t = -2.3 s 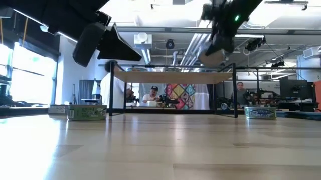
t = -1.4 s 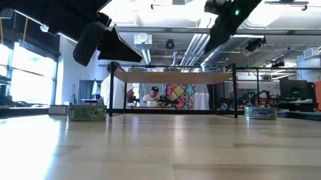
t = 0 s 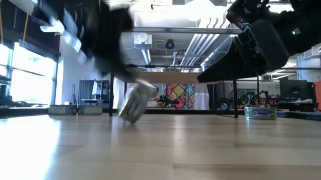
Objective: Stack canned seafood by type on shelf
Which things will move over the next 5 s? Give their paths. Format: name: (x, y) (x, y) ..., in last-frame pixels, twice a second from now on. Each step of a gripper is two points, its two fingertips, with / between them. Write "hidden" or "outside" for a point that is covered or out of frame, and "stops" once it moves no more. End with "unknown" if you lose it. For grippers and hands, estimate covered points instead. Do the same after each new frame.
olive albacore tuna can: (137, 102) (214, 112) (254, 118) (240, 118) (200, 117) (178, 117) (180, 117) (175, 109) (180, 114) (186, 118) (179, 103)
robot's left gripper: (136, 80)/(136, 80) (143, 59)/(143, 59) (163, 84)/(163, 84) (188, 78)/(188, 78) (164, 70)/(163, 71) (164, 98)/(161, 101) (164, 113)/(161, 117) (177, 86)/(177, 86) (173, 79)/(172, 79) (171, 116)/(169, 120) (175, 84)/(175, 84)
robot's right gripper: (198, 80)/(201, 79) (213, 104)/(211, 100) (238, 73)/(230, 74) (260, 109)/(256, 108) (163, 83)/(163, 83) (213, 70)/(213, 70) (222, 60)/(222, 59) (211, 82)/(206, 78) (209, 107)/(198, 93) (223, 95)/(213, 83) (209, 94)/(200, 82)

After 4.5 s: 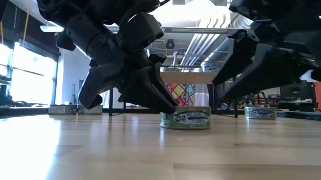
olive albacore tuna can: (186, 118) (179, 103) (178, 96) (178, 98) (177, 87) (177, 65) (177, 43) (175, 52) (173, 66) (172, 67) (171, 68)
robot's left gripper: (171, 116)/(169, 120) (175, 84)/(175, 84) (179, 75)/(179, 75) (180, 73)/(180, 73) (147, 81)/(147, 81) (114, 86)/(114, 87) (104, 98)/(104, 99) (114, 86)/(114, 87) (117, 84)/(116, 84) stops
robot's right gripper: (223, 95)/(213, 83) (209, 94)/(200, 82) (195, 100)/(189, 87) (189, 98)/(186, 91) (193, 94)/(192, 92) (182, 37)/(183, 35) (182, 41)/(181, 34) (179, 59)/(177, 54) (175, 69)/(174, 63) (175, 63)/(178, 55) (165, 58)/(168, 55)

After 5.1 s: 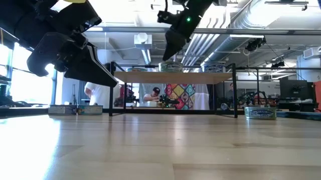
robot's left gripper: (116, 84)/(116, 84) (116, 84)/(116, 84) (114, 83)/(114, 84) (101, 78)/(101, 78) (72, 87)/(76, 88) (78, 97)/(83, 100) (81, 97)/(81, 101) (86, 96)/(84, 101) (91, 97)/(87, 102) (84, 107)/(81, 109) (81, 109)/(81, 109)
robot's right gripper: (165, 60)/(167, 57) (170, 61)/(172, 58) (165, 42)/(167, 42) (197, 95)/(196, 94) (183, 84)/(185, 85) (183, 85)/(185, 86) (183, 85)/(185, 86) (183, 85)/(185, 86) (183, 85)/(185, 87) (184, 86)/(186, 88) (185, 88)/(187, 89)

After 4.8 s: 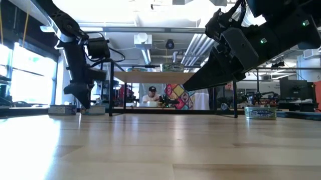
teal yellowfin tuna can: (93, 110) (93, 112) (122, 115) (142, 116) (140, 116) (136, 116) (140, 116) (147, 111) (153, 101) (161, 100) (157, 97)
robot's left gripper: (83, 111)/(82, 112) (77, 106)/(77, 106) (134, 65)/(134, 65) (138, 91)/(133, 93) (128, 114)/(123, 119) (146, 85)/(146, 85) (125, 108)/(119, 111) (130, 115)/(129, 115) (149, 86)/(149, 86) (161, 80)/(161, 80) (159, 56)/(158, 57)
robot's right gripper: (185, 88)/(187, 89) (185, 88)/(187, 89) (185, 88)/(187, 89) (183, 86)/(185, 87) (184, 83)/(185, 85) (178, 61)/(172, 57) (182, 69)/(171, 69) (191, 71)/(177, 67) (183, 90)/(171, 75) (168, 109)/(163, 93) (165, 102)/(165, 98)

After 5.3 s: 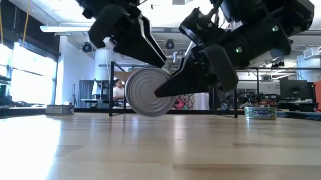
teal yellowfin tuna can: (151, 91) (151, 96) (153, 96) (148, 90) (134, 71) (124, 46) (131, 56) (136, 64) (133, 67) stops
robot's left gripper: (165, 62)/(163, 66) (160, 71)/(155, 75) (156, 75)/(151, 81) (157, 82)/(155, 88) (135, 68)/(131, 72) (132, 39)/(131, 45) (138, 58)/(138, 62) (140, 61)/(138, 69) (130, 45)/(131, 51) (134, 57)/(134, 62) (131, 51)/(132, 58)
robot's right gripper: (156, 92)/(157, 90) (156, 94)/(157, 92) (156, 94)/(158, 93) (153, 88)/(155, 88) (156, 92)/(159, 94) (162, 91)/(165, 94) (163, 93)/(166, 94) (164, 94)/(166, 95) (164, 95)/(167, 96) stops

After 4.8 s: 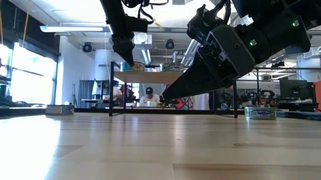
green seafood can: hidden hidden hidden hidden hidden (310, 122) (190, 116) (185, 116) (176, 116) stops
robot's left gripper: (132, 57)/(132, 64) (136, 30)/(137, 34) (134, 2)/outside (133, 13)/outside (137, 18)/(140, 1) (137, 19)/(141, 2) (157, 57)/(163, 52) (169, 98)/(177, 106) (139, 77)/(143, 87) (169, 67)/(176, 69) (180, 61)/(189, 59)
robot's right gripper: (165, 96)/(167, 97) (178, 84)/(179, 84) outside outside outside outside (261, 91)/(261, 91) (205, 115)/(205, 115) (224, 118)/(224, 118) (285, 87)/(285, 87) outside

